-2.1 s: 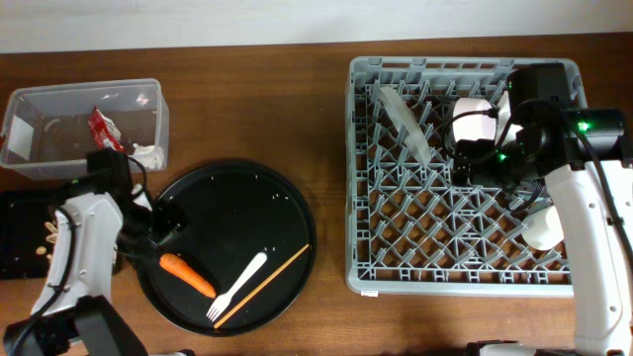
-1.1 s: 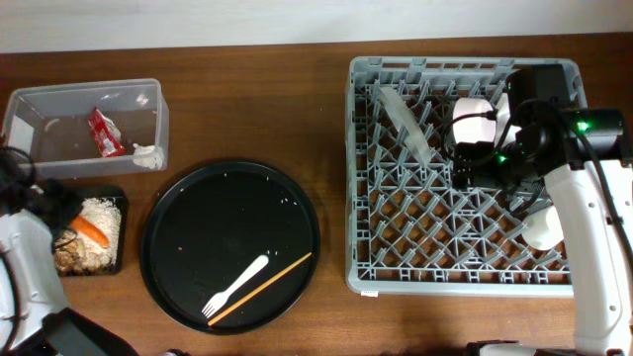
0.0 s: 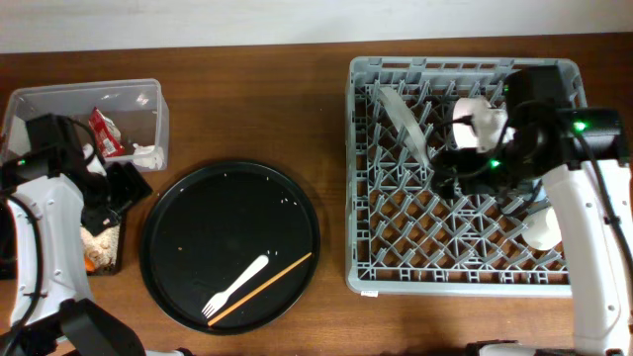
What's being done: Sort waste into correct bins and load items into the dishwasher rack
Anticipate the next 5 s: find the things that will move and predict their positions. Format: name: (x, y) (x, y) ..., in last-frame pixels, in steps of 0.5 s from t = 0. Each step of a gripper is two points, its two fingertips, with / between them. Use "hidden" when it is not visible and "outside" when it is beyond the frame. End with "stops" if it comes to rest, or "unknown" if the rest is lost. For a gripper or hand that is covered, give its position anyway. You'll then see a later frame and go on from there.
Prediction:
white plastic fork: (235, 286) (235, 286) (235, 286) (235, 286) (246, 287) (261, 289) (261, 289) (266, 284) stops
wooden chopstick: (259, 289) (259, 289) (259, 289) (259, 289) (266, 289) (276, 289) (276, 289) (283, 277) (348, 210) (367, 211) (373, 219)
round black tray: (229, 246) (229, 246) (229, 246) (229, 246) (227, 255) (224, 268) stops
robot's left gripper: (116, 217)/(147, 191) (113, 227)/(149, 199) stops
robot's right gripper: (432, 185)/(483, 183) (279, 294)/(294, 246) (261, 300)/(284, 267) (256, 274)/(302, 276) (284, 260)/(290, 261) (292, 240)/(299, 241) (271, 273)/(289, 271) (284, 260)/(284, 260) (355, 184)/(356, 184) (367, 203)/(370, 203) (284, 232)/(319, 217)

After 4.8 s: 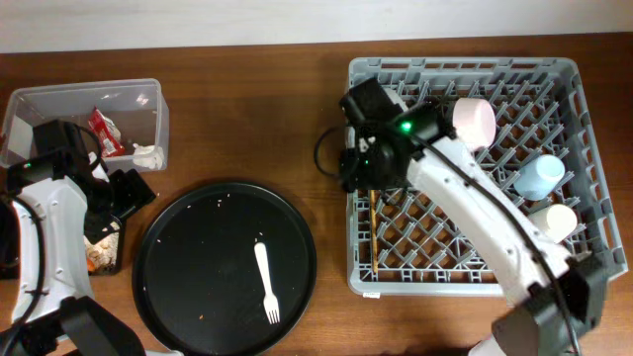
white plastic fork: (267, 283) (267, 283) (271, 282) (311, 225) (353, 207) (365, 209) stops
robot's left gripper: (115, 228)/(151, 200) (115, 228)/(151, 200) (115, 228)/(151, 200) (115, 228)/(151, 200) (115, 228)/(151, 200) (115, 228)/(151, 200) (122, 224)/(160, 199) (166, 215)/(218, 208) (149, 236)/(208, 233) (145, 240)/(205, 238) (145, 240)/(205, 238)
robot's right gripper: (348, 181)/(385, 177) (258, 283)/(290, 263) (265, 306)/(286, 300) (298, 258)/(308, 256) (358, 218)/(368, 217) (360, 224)/(380, 223) (395, 155)/(427, 159) (438, 169)/(489, 170) (462, 223)/(520, 223) (463, 226)/(522, 226) (462, 210)/(519, 208)

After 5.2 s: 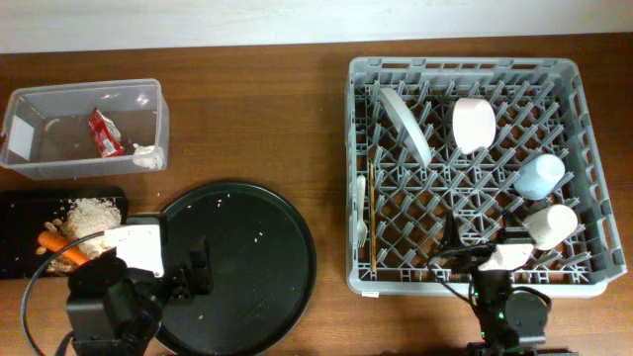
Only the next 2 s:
robot's left gripper: (145, 240)/(205, 238) (145, 240)/(205, 238) (161, 228)/(217, 230) stops

